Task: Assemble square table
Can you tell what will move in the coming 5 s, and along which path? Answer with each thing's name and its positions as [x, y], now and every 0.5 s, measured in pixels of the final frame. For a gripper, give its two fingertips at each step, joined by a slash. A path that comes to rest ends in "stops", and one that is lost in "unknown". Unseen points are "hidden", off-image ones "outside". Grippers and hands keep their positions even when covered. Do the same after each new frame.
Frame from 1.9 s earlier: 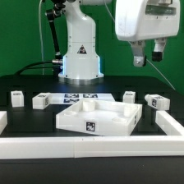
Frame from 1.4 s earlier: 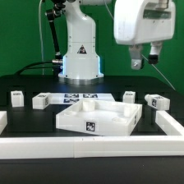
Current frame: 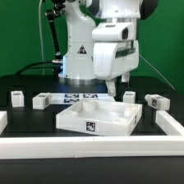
white square tabletop: [101, 117] [101, 117] [101, 117] [101, 117] [100, 118] [99, 118] [99, 118] [101, 120] [105, 122] [118, 124] [126, 125]
gripper: [114, 96]/[123, 90] [115, 108]/[121, 100] [115, 109]/[122, 102] [115, 113]/[121, 105] [116, 113]/[120, 108] [118, 111]/[118, 110] [118, 111]/[118, 110] [113, 112]/[113, 111] [113, 112]/[113, 111] [122, 115]/[122, 115] [130, 116]/[130, 116]

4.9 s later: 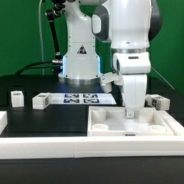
gripper: [130, 116]/[130, 116] [130, 117]/[130, 116] [131, 120]/[128, 113] [127, 112]/[127, 104] [128, 100]/[131, 94] [131, 99]/[142, 94] [138, 98]/[157, 94] [152, 98]/[171, 94] [154, 99]/[173, 95] [150, 98]/[169, 94] [151, 97]/[170, 94]

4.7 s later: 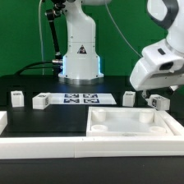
white table leg: [158, 102] [158, 102] [158, 102] [158, 102] [157, 102] [156, 99] [151, 91] [150, 84] [152, 80] [155, 79] [156, 81]
gripper: [149, 97]/[168, 94] [152, 98]/[171, 94] [151, 103]/[170, 98] [152, 103]/[170, 99] [157, 102]/[165, 100] [157, 101]/[165, 100] [147, 83]/[157, 81] [149, 83]/[159, 80] [149, 77]/[159, 75] [150, 69]/[161, 68] [150, 70]/[162, 69]

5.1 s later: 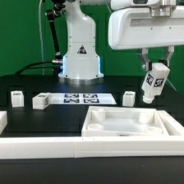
white table leg: [156, 82] [156, 80] [162, 89] [161, 95] [160, 101] [159, 108] [159, 111] stops
gripper: [150, 70]/[161, 69] [150, 68]/[162, 66] [155, 76]/[167, 74] [153, 80]/[165, 79] [152, 89]/[165, 88] [151, 96]/[163, 94] [151, 99]/[163, 97] [150, 99]/[162, 97] [150, 99]/[162, 98] [142, 100]/[168, 97] [140, 90]/[168, 88]

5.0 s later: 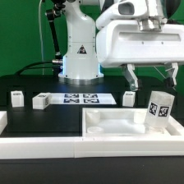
white square tabletop: [122, 126] [122, 126] [122, 126] [122, 126] [122, 126] [122, 127] [123, 127] [127, 126] [131, 126] stops
white table leg: [160, 112] [160, 112] [160, 112] [160, 112] [160, 112] [159, 112] [160, 112] [162, 112] [165, 112] stops
gripper: [140, 90]/[168, 88] [141, 96]/[167, 92] [146, 98]/[172, 91] [148, 103]/[174, 96] [149, 104]/[174, 96] [156, 101]/[167, 98] [155, 101]/[167, 98] [156, 102]/[172, 100] [158, 101]/[175, 100] [159, 100]/[174, 102] [160, 100]/[172, 102]

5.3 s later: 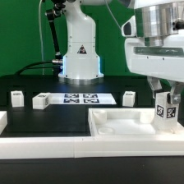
white table leg: [166, 113] [168, 113] [169, 113] [170, 113] [170, 113] [169, 113] [168, 113] [167, 113] stops
gripper: [162, 99]/[172, 102] [164, 99]/[174, 103] [158, 99]/outside [154, 100]/outside [156, 100]/outside [156, 103]/[182, 99] [162, 102]/[177, 100] [161, 102]/[177, 101] [160, 101]/[175, 102] [160, 101]/[173, 103] [162, 100]/[172, 103]

